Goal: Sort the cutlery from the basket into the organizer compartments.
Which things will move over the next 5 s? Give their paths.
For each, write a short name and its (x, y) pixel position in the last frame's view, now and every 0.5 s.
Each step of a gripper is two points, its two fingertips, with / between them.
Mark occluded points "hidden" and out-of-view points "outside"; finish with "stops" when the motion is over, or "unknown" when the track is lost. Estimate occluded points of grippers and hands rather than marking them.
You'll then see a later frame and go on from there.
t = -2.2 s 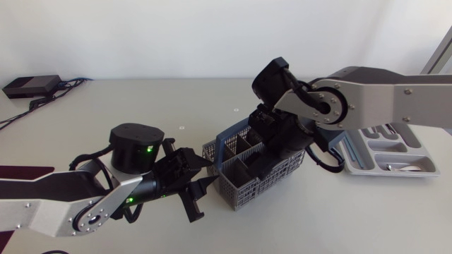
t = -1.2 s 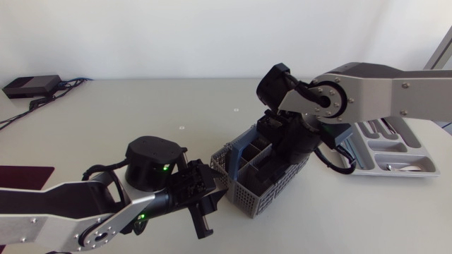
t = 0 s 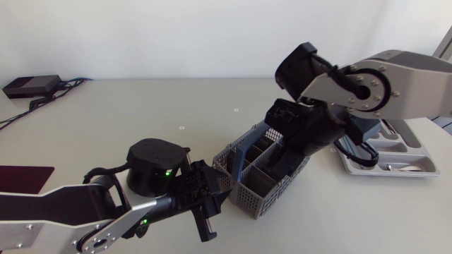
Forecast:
robot's right gripper: (276, 167)/(288, 151) (278, 177)/(283, 158) (280, 178)/(280, 156) (282, 178)/(280, 157) (283, 179)/(279, 164) (282, 179)/(278, 167) (280, 181)/(276, 170) (284, 182)/(279, 171) (285, 179)/(282, 174) (277, 177)/(277, 176) (276, 181)/(273, 170)

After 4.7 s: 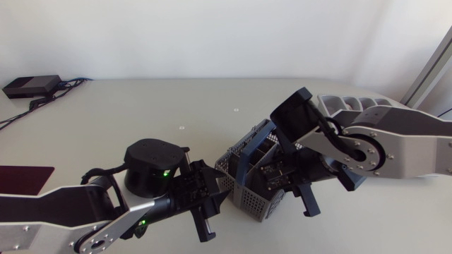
robot's left gripper: (224, 180)/(229, 195) (225, 181)/(230, 196) (225, 181)/(230, 196) (226, 182)/(231, 197) (227, 183)/(232, 199) (227, 184)/(232, 199) (228, 184)/(232, 200) (229, 187)/(233, 202) (228, 189)/(233, 204) stops
robot's right gripper: (276, 179)/(275, 179) (278, 181)/(275, 166) (282, 177)/(283, 161) (280, 183)/(284, 169) (273, 190)/(278, 178) (273, 191)/(277, 183) (277, 186)/(278, 185) (280, 181)/(280, 181) (275, 179)/(275, 178) (273, 179)/(273, 179) (269, 180)/(273, 175)

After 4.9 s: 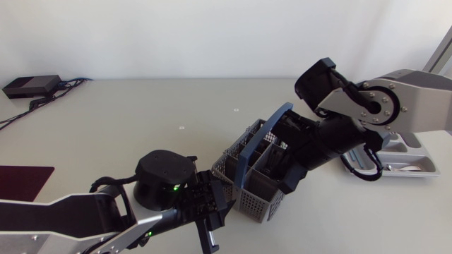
robot's left gripper: (229, 190)/(233, 206) (229, 191)/(233, 207) (229, 191)/(232, 207) (229, 192)/(233, 207) (229, 192)/(233, 208) (229, 192)/(233, 208) (229, 193)/(233, 208) (230, 195)/(234, 210) (230, 196)/(234, 211) (228, 195)/(232, 210) (220, 188)/(225, 204)
robot's right gripper: (270, 179)/(272, 176) (273, 177)/(277, 171) (275, 187)/(279, 179) (277, 184)/(281, 177) (277, 180)/(280, 172) (273, 182)/(277, 175) (272, 178)/(273, 177) (274, 177)/(274, 176) (285, 153)/(285, 153) (358, 141)/(359, 141) (410, 168)/(410, 168)

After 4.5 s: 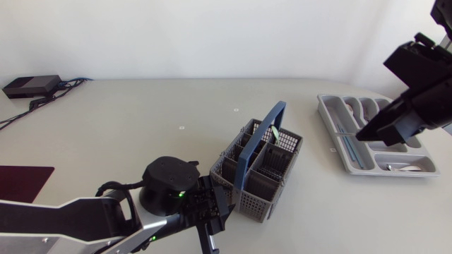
gray cutlery basket with blue handle: (256, 166) (256, 166) (256, 166) (256, 166) (256, 166) (256, 166) (247, 162) (242, 161) (238, 160) (237, 160) (236, 157)
light green plastic spoon: (276, 140) (276, 140) (276, 140) (276, 140) (276, 140) (276, 140) (274, 143) (271, 148) (268, 155) stops
robot's left gripper: (228, 195)/(232, 210) (220, 188)/(225, 204) (215, 185)/(220, 201) (216, 188)/(221, 204) (214, 191)/(219, 207) (215, 198)/(219, 213) (209, 181)/(214, 194) (183, 156)/(189, 166) (181, 153)/(188, 168) (210, 185)/(215, 200) (208, 179)/(213, 191)
robot's right gripper: (358, 141)/(359, 141) (410, 168)/(410, 168) (406, 174)/(407, 173) (378, 161)/(390, 160) (367, 131)/(388, 128) (303, 140)/(317, 139) (293, 143)/(306, 143) (285, 165)/(300, 161) (296, 162)/(312, 157) (297, 164)/(313, 159) (300, 166)/(316, 161)

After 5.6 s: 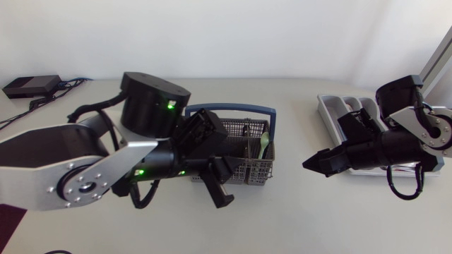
gray cutlery basket with blue handle: (230, 146) (230, 146) (230, 146) (230, 146) (231, 146) (232, 146) (233, 146) (235, 146) stops
robot's left gripper: (234, 155)/(242, 169) (257, 147)/(267, 156) (255, 134)/(266, 140) (260, 139)/(267, 143) (261, 145)/(268, 148) (270, 145)/(276, 148) (270, 145)/(276, 147) (265, 149)/(270, 152) (269, 149)/(273, 152) (277, 150)/(278, 150) (274, 149)/(274, 149)
robot's right gripper: (302, 167)/(318, 162) (307, 169)/(322, 164) (311, 166)/(325, 163) (312, 166)/(327, 162) (312, 169)/(326, 165) (312, 169)/(326, 165) (312, 169)/(326, 165) (311, 172)/(325, 167) (311, 172)/(325, 168) stops

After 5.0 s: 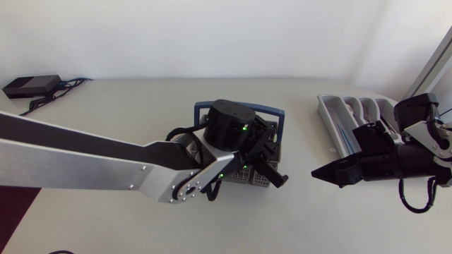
light green plastic spoon: hidden (280, 135) (280, 136) (283, 148) (285, 157) (285, 159) (292, 157) (325, 153) (380, 147) (407, 151) hidden
robot's left gripper: (274, 149)/(274, 149) (288, 128)/(288, 128) (288, 128)/(288, 128) (290, 143)/(290, 143) (292, 147)/(292, 147) (293, 148)/(293, 148) (291, 143)/(297, 150) (246, 116)/(265, 127) (209, 103)/(230, 117) (194, 108)/(215, 123) (188, 114)/(209, 129)
robot's right gripper: (310, 176)/(324, 171) (314, 169)/(328, 161) (314, 159)/(328, 146) (295, 168)/(304, 150) (282, 162)/(288, 150) (279, 159)/(280, 156) (280, 157)/(280, 157) (317, 149)/(317, 149) (381, 146)/(381, 146) (407, 149)/(407, 149) (414, 154)/(414, 154)

